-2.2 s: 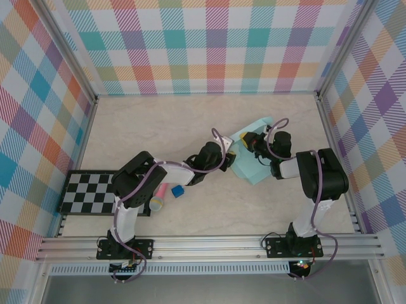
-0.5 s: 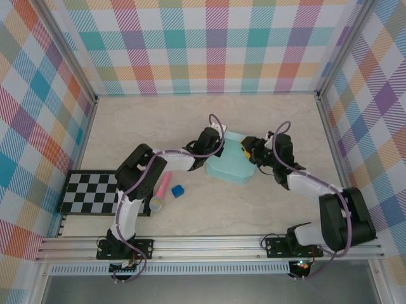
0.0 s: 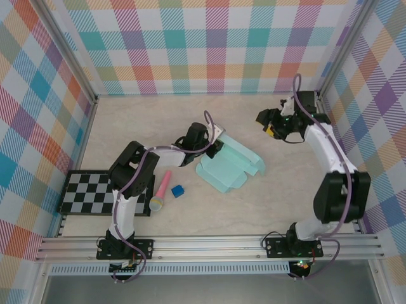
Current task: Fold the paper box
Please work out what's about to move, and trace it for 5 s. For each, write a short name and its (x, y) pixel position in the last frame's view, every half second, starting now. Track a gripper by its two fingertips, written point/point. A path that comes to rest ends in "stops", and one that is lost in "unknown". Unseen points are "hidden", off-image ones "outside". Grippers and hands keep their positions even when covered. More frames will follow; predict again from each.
mint green paper box: (230, 162) (229, 165) (231, 165) (232, 169) (237, 167) (243, 166) (242, 163) (235, 159) (229, 155) (228, 147) (227, 150)
robot's left gripper: (221, 141)/(222, 143) (224, 143)/(225, 145) (226, 143)/(228, 146) (224, 146)/(227, 149) (229, 144)/(230, 145) (235, 142)/(236, 143) (237, 142)/(238, 142) (223, 139)/(224, 139) (214, 142)/(214, 142) (208, 138)/(209, 138) (211, 139)/(211, 139)
robot's right gripper: (255, 121)/(263, 129) (232, 136)/(239, 141) (230, 140)/(235, 145) (229, 143)/(234, 146) (232, 140)/(238, 143) (237, 139)/(244, 141) (241, 138)/(248, 142) (254, 127)/(265, 132) (255, 136)/(266, 134) (257, 136)/(271, 133) (250, 117)/(262, 112)

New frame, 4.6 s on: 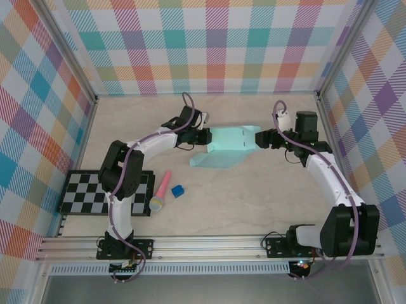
mint green paper box: (228, 145) (227, 152) (226, 160) (231, 169) (234, 174) (231, 174) (230, 172) (232, 171) (235, 170) (237, 168) (239, 168)
robot's left gripper: (210, 139)/(210, 139) (213, 139)/(214, 139) (221, 137)/(222, 138) (235, 148)/(235, 149) (236, 148)/(240, 153) (228, 148)/(231, 153) (237, 149)/(238, 153) (241, 149)/(241, 150) stops
robot's right gripper: (256, 135)/(269, 131) (246, 120)/(256, 118) (228, 136)/(237, 140) (236, 147)/(245, 150) (238, 154)/(245, 155) (238, 154)/(245, 155) (240, 153)/(247, 155) (243, 152)/(250, 154) (244, 149)/(251, 152) stops

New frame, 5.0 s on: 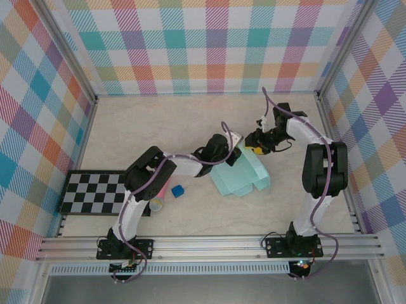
mint green paper box: (239, 168) (240, 170) (242, 172) (239, 169) (235, 164) (228, 159) (220, 149) (218, 145) stops
robot's left gripper: (239, 148)/(241, 149) (241, 149)/(244, 151) (243, 150)/(246, 152) (243, 151)/(244, 152) (234, 154)/(235, 154) (209, 145)/(210, 145) (198, 149)/(199, 149) (190, 156)/(191, 156) (196, 155)/(197, 155) stops
robot's right gripper: (243, 148)/(250, 151) (244, 150)/(250, 153) (244, 151)/(250, 154) (245, 147)/(252, 151) (257, 128)/(269, 130) (276, 134)/(292, 137) (263, 140)/(275, 141) (251, 143)/(259, 146) (241, 141)/(248, 145) (234, 139)/(243, 143) (229, 136)/(238, 138)

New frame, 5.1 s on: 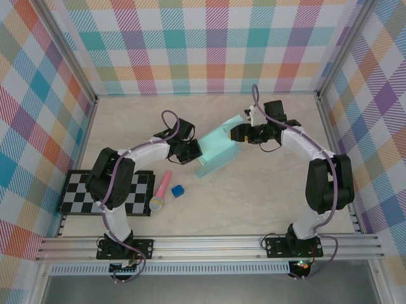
mint green paper box: (219, 144) (218, 149) (217, 156) (216, 158) (216, 159) (216, 159) (216, 158) (217, 158) (217, 157) (218, 154) (218, 152)
robot's left gripper: (199, 156)/(200, 156) (197, 155)/(198, 155) (194, 158)/(195, 158) (195, 157)/(196, 157) (194, 158)/(195, 157) (195, 157)/(196, 156) (195, 156)/(196, 156) (195, 156)/(196, 156) (195, 156)/(196, 156) (197, 146)/(198, 146) (204, 140)/(205, 140)
robot's right gripper: (228, 137)/(237, 138) (223, 142)/(230, 143) (222, 152)/(228, 151) (220, 161)/(226, 155) (219, 161)/(226, 154) (228, 143)/(239, 135) (225, 138)/(235, 134) (217, 145)/(226, 141) (214, 145)/(224, 142) (252, 118)/(264, 115) (250, 136)/(257, 133)

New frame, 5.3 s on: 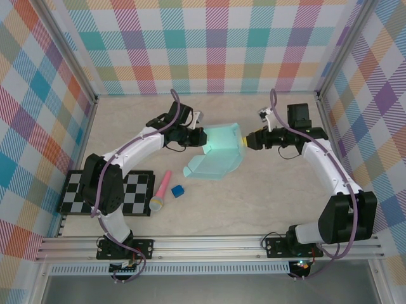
mint green paper box: (218, 150) (215, 151) (212, 152) (213, 150) (214, 150) (219, 152) (225, 152) (227, 147) (224, 155) (220, 165) (219, 174)
robot's left gripper: (204, 141)/(205, 141) (202, 141)/(203, 141) (199, 141)/(200, 141) (197, 141)/(198, 141) (193, 142)/(194, 141) (199, 149)/(200, 148) (200, 151)/(210, 149) (170, 131)/(190, 126) (189, 140)/(204, 134) (202, 149)/(215, 141) (197, 161)/(210, 155)
robot's right gripper: (243, 140)/(249, 136) (234, 142)/(241, 138) (230, 144)/(237, 138) (227, 147)/(234, 142) (221, 143)/(230, 140) (227, 141)/(234, 139) (230, 140)/(234, 140) (229, 138)/(231, 138) (217, 141)/(218, 139) (214, 148)/(215, 145) (214, 156)/(216, 153)

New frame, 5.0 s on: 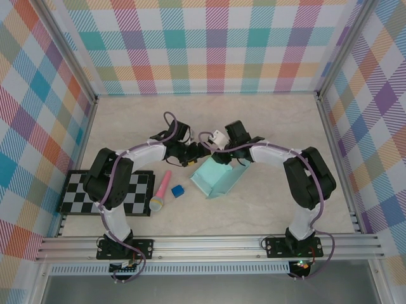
mint green paper box: (219, 174) (216, 173) (215, 172) (215, 172) (213, 172) (210, 172) (207, 172) (216, 167) (229, 168) (232, 171) (230, 175)
robot's left gripper: (197, 161)/(210, 155) (197, 162)/(210, 156) (194, 162)/(208, 156) (181, 152)/(198, 149) (174, 147)/(192, 146) (171, 148)/(190, 147) (169, 148)/(189, 147) (169, 145)/(190, 144) (178, 156)/(195, 154) (191, 164)/(206, 163) (191, 175)/(204, 175)
robot's right gripper: (214, 156)/(216, 153) (213, 157)/(218, 150) (215, 149)/(221, 142) (237, 124)/(252, 127) (217, 159)/(231, 174) (221, 165)/(228, 173) (227, 162)/(229, 164) (228, 146)/(229, 146) (231, 146)/(237, 138) (257, 149)/(269, 153) (255, 202)/(263, 205)

